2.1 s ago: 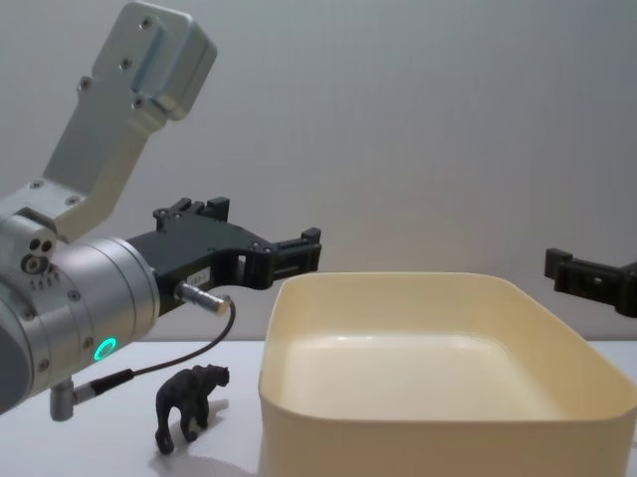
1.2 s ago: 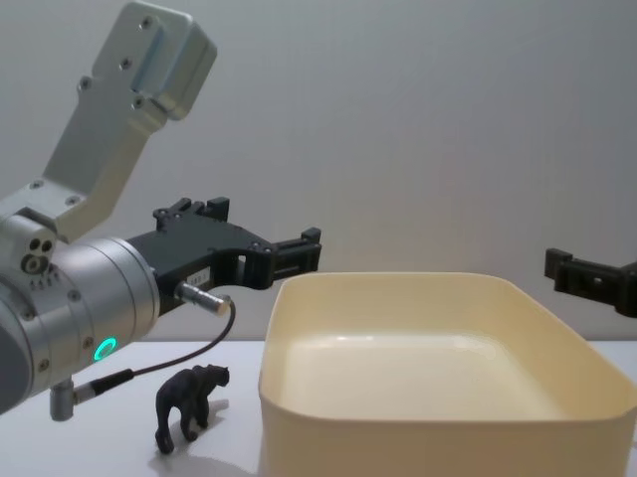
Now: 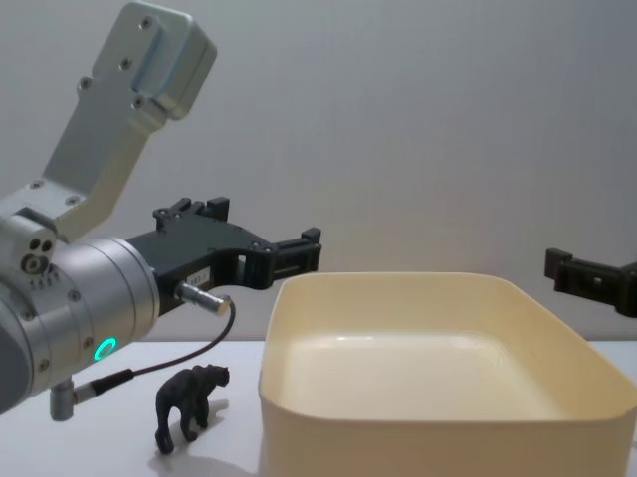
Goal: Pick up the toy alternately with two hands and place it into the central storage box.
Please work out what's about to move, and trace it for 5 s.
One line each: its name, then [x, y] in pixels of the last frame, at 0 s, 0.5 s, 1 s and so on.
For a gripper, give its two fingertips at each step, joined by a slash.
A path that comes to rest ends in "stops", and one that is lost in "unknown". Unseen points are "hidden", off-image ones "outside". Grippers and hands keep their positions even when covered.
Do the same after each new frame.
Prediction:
orange tiger toy: hidden hidden hidden hidden hidden hidden hidden hidden [624, 255] [553, 271] [458, 413]
right gripper: [551, 265]/[635, 251] [593, 274]/[635, 260] [626, 281]/[635, 267] outside outside outside outside outside outside [544, 230]/[577, 221] [498, 230]/[567, 219]

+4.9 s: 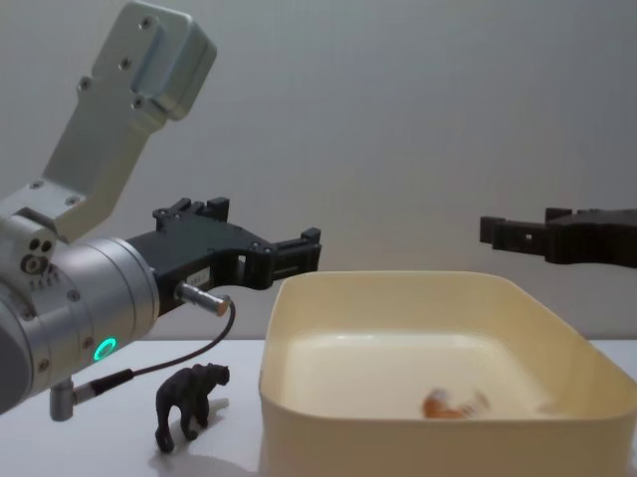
tan lioness toy: hidden hidden hidden hidden hidden hidden hidden hidden hidden [465, 372] [440, 385]
left gripper: [221, 210]/[314, 247] [221, 210]/[314, 247] [221, 210]/[314, 247] [221, 210]/[314, 247] [221, 210]/[314, 247] [221, 210]/[314, 247] [221, 210]/[314, 247] [221, 210]/[314, 247] [221, 210]/[314, 247] [221, 210]/[314, 247] [195, 236]/[289, 272]
right gripper: [486, 231]/[551, 220] [548, 229]/[628, 217] outside outside outside outside outside outside outside [453, 227]/[500, 224] [436, 227]/[486, 223]

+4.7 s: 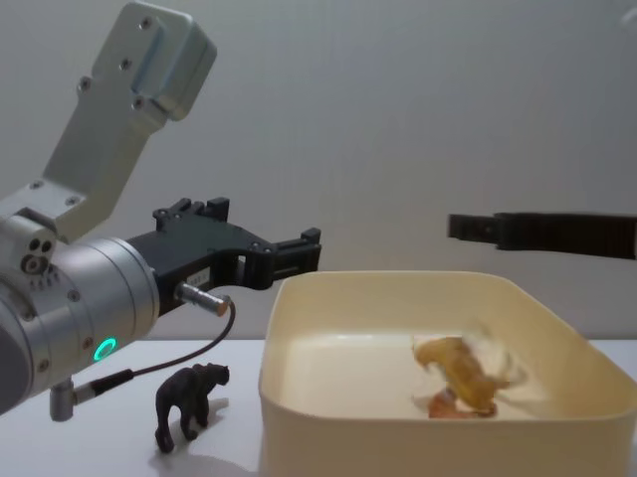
black panther toy: [189, 401] [189, 401] [189, 401] [189, 401] [189, 401] [189, 401] [189, 401] [191, 401] [200, 396] [214, 369] [224, 309]
tan lioness toy: [465, 372] [424, 393] [382, 415] [374, 419] stops
left gripper: [221, 210]/[314, 247] [177, 254]/[273, 289] [133, 298]/[233, 331] [134, 342]/[228, 373] [135, 365]/[221, 395] [128, 375]/[209, 401] [144, 368]/[218, 392] [169, 375]/[236, 394] [193, 378]/[236, 390] [211, 352]/[233, 359] [222, 294]/[244, 301]
right gripper: [453, 227]/[500, 224] [425, 227]/[477, 223] [397, 227]/[454, 223] [389, 228]/[449, 223] [388, 227]/[448, 223] [388, 227]/[447, 223] [388, 227]/[447, 223] [388, 227]/[447, 223] [388, 227]/[447, 223] [389, 225]/[448, 221] [405, 214]/[465, 211]

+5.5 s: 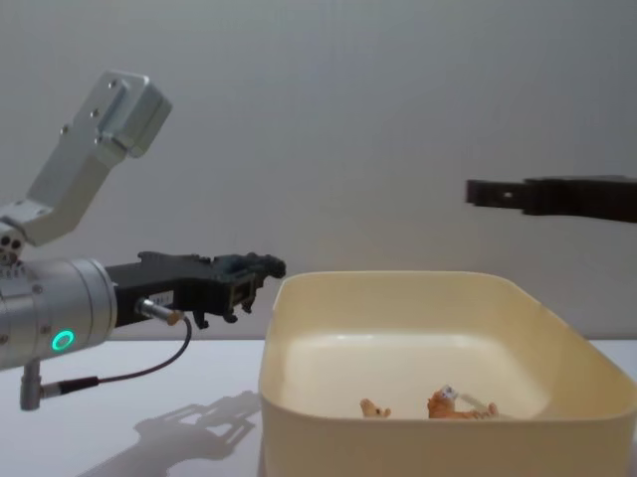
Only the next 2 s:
black panther toy: [237, 283] [273, 255] [311, 251] [337, 297] [339, 367]
tan lioness toy: [376, 420] [376, 420] [376, 420] [384, 421] [404, 423]
left gripper: [235, 269]/[257, 278] [271, 240]/[292, 250] [311, 236]/[331, 246] [339, 261]/[366, 276] [344, 273]/[390, 300]
right gripper: [471, 193]/[530, 190] [517, 196]/[583, 192] [535, 198]/[612, 192] [540, 199]/[618, 192] [542, 199]/[619, 192]

